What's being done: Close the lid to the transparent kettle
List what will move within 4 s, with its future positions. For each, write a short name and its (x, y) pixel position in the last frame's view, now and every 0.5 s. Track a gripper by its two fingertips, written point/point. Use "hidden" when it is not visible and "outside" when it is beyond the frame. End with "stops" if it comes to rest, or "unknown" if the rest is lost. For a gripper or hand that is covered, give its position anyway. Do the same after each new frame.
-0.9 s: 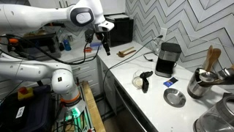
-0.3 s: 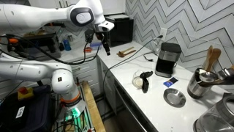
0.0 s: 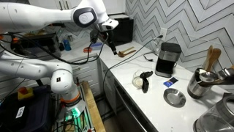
black kettle lid: (146, 74) (146, 74) (146, 74) (146, 74) (146, 74) (146, 74) (144, 74) (141, 74) (141, 74)
gripper: (118, 55)/(115, 49) (133, 59)/(130, 53) (144, 64)/(141, 57) (143, 72)/(139, 64) (143, 75)/(138, 67) (144, 74)/(139, 66) (143, 72)/(138, 63) (143, 69)/(137, 61) (143, 66)/(137, 58)

